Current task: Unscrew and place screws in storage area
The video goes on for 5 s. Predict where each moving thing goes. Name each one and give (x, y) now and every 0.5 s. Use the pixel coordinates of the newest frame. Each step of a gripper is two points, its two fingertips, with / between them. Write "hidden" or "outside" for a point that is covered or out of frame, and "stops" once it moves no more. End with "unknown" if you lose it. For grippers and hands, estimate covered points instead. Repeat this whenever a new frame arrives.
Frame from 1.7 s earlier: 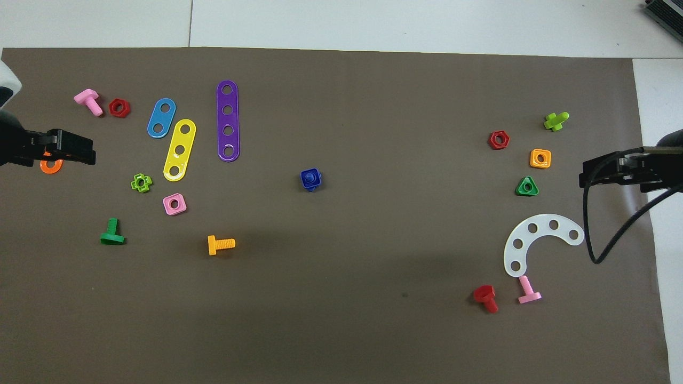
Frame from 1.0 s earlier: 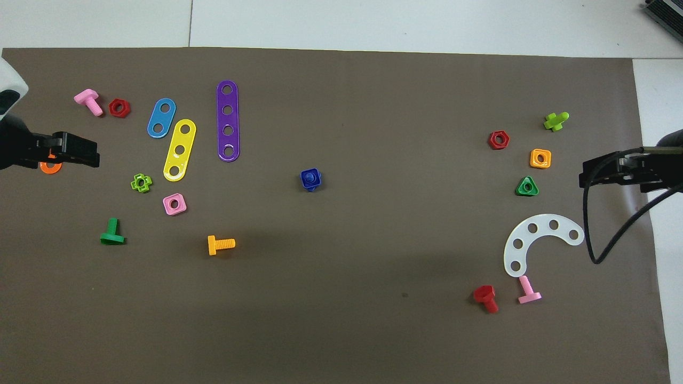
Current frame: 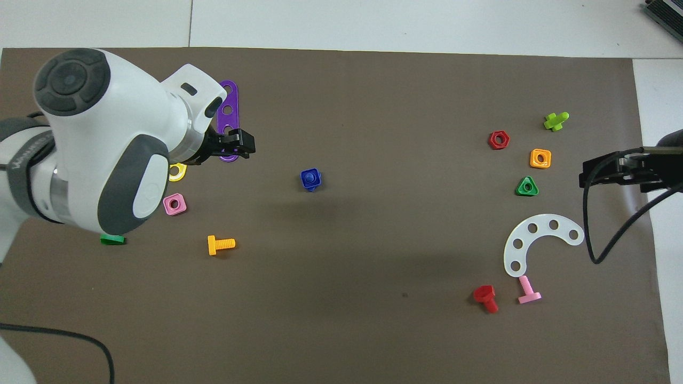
blue square nut: (311, 177) (311, 177) (311, 177) (311, 177) (311, 177) (311, 177) (311, 176) (302, 169) (259, 154) (225, 165) (222, 183)
robot's left gripper: (262, 148)/(220, 156) (314, 162)/(280, 169) (323, 167)/(292, 173) (322, 170)/(295, 175) (322, 171)/(297, 176) (318, 172)/(301, 175) (319, 172)/(301, 175) (317, 170)/(299, 173) (271, 143)/(252, 148) (225, 155)/(206, 158) (231, 178)/(213, 181)
robot's right gripper: (642, 185)/(584, 180) (642, 185)/(584, 180) (642, 185)/(584, 180) (642, 185)/(584, 180) (642, 185)/(584, 180) (642, 185)/(584, 180) (642, 185)/(584, 180) (642, 185)/(584, 180) (642, 185)/(584, 180) (644, 185)/(586, 180) (594, 163)/(540, 164)

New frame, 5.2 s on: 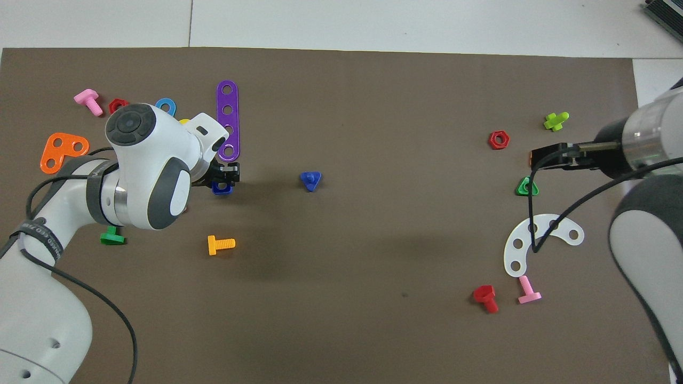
blue triangular-head screw: (311, 181) (311, 181) (311, 181) hidden hidden hidden hidden (465, 146) (502, 166) (496, 181) (494, 185)
robot's left gripper: (232, 180)/(212, 182) (235, 169)/(197, 173) (150, 154)/(107, 161) (97, 159)/(46, 166) (84, 165)/(23, 168) (87, 162)/(25, 166) (77, 162)/(15, 166) (62, 162)/(1, 166) stops
robot's right gripper: (554, 159)/(502, 161) (417, 152)/(374, 149) (337, 153)/(298, 151) (321, 171)/(294, 171) (320, 175)/(300, 176) (317, 177)/(308, 178) (323, 165)/(316, 166) (471, 139)/(463, 139) (514, 176)/(507, 177) (503, 181)/(496, 182) (523, 167)/(498, 168)

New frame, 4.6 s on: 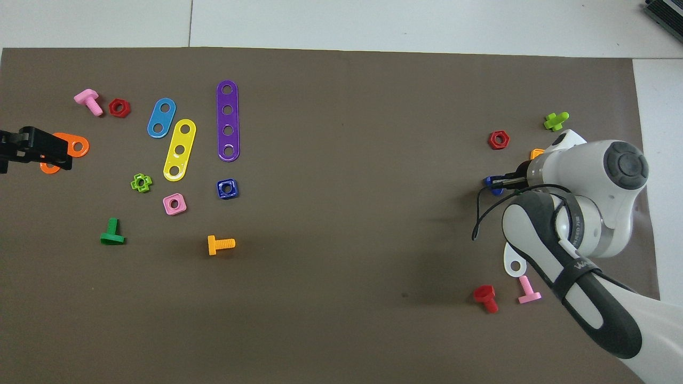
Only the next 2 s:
robot's right gripper: (504, 181)/(495, 182) (541, 164)/(507, 164) (644, 183)/(592, 175) (650, 190)/(596, 183) (642, 191)/(588, 185)

